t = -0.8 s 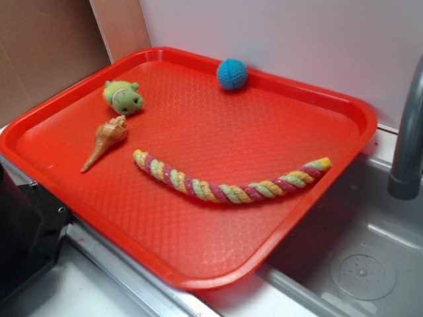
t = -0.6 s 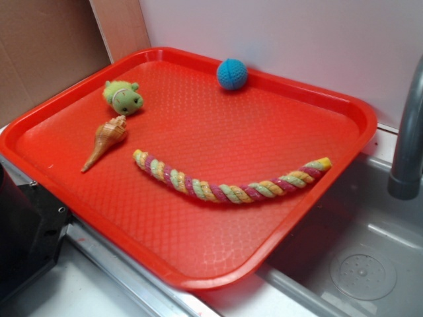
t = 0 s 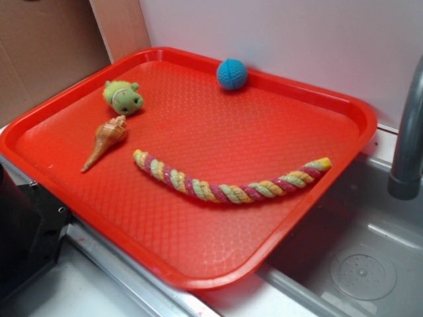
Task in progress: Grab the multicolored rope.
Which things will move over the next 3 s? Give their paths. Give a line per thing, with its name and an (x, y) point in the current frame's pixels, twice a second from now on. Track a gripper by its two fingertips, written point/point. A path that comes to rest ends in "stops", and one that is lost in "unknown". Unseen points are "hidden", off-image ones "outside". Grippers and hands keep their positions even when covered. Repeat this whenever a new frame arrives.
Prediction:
multicolored twisted rope: (231, 192) (231, 192) (231, 192) (231, 192) (232, 191) (233, 189) (226, 153)
robot's right gripper: outside/(55, 7) (126, 32)/(118, 60) (181, 88)/(159, 119) (196, 150)/(167, 183) (203, 169)/(178, 200) (192, 180)/(179, 196) (184, 143)/(178, 157)

